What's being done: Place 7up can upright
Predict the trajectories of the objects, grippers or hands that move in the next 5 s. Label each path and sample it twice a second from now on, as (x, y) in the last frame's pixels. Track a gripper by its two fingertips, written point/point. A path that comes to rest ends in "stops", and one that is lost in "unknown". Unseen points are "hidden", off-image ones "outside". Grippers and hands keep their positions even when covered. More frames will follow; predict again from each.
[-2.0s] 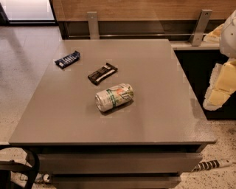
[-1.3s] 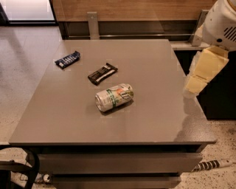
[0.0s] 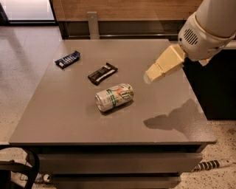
robot gripper with yellow fingers: (147, 80)/(204, 65) (143, 74)/(207, 69) (142, 72)/(209, 71) (139, 71)/(206, 74) (131, 66)/(198, 76) (123, 60)/(190, 79) (109, 58)/(170, 82) (104, 58)/(160, 87) (100, 58)/(156, 88) (95, 62)/(146, 94) (91, 66)/(138, 100)

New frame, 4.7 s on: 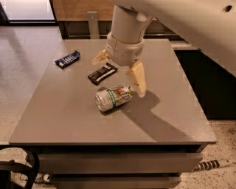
robot gripper with yellow fingers: (93, 63)/(142, 96) (90, 68)/(138, 102) (89, 75)/(137, 109) (91, 75)/(136, 111) (91, 73)/(135, 109) (89, 74)/(136, 105) (89, 78)/(139, 103) (91, 80)/(140, 104) (92, 81)/(140, 105) stops

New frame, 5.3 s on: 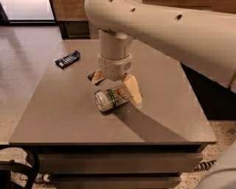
white and green 7up can: (114, 97) (114, 97) (115, 98) (115, 98) (114, 97) (115, 96) (123, 90) (132, 83) (139, 74) (144, 66) (149, 57)
robot gripper with yellow fingers: (93, 83)/(139, 107) (96, 86)/(137, 109) (100, 90)/(131, 108) (104, 93)/(126, 106) (103, 93)/(124, 105) (104, 92)/(124, 103) (111, 86)/(132, 98) (119, 78)/(141, 91) (126, 70)/(146, 82) (132, 63)/(150, 73) (138, 55)/(154, 63)

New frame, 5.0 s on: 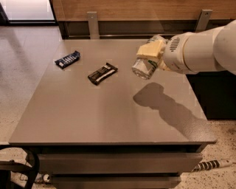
white and green 7up can: (149, 57) (152, 51) (155, 54) (158, 61) (160, 64) (161, 64) (164, 66) (162, 70) (158, 75) (153, 82) (150, 86)
robot gripper with yellow fingers: (138, 55)/(154, 63) (140, 49)/(155, 57) (143, 53)/(156, 57) (147, 61)/(157, 60) (149, 65)/(158, 61) (150, 67)/(159, 61) (153, 70)/(162, 63) (150, 76)/(160, 66) (147, 82)/(157, 70) (143, 90)/(153, 76) (140, 94)/(150, 80)

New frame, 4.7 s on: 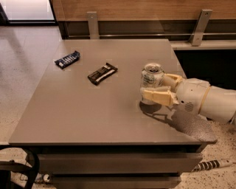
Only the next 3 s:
white and green 7up can: (152, 84) (149, 87) (146, 90) (144, 91) (144, 91) (146, 90) (148, 89)
robot gripper with yellow fingers: (142, 92)/(152, 78) (139, 95)/(150, 81) (136, 98)/(147, 84) (134, 100)/(144, 85) (133, 102)/(146, 84) (134, 103)/(151, 81) (134, 105)/(155, 78)

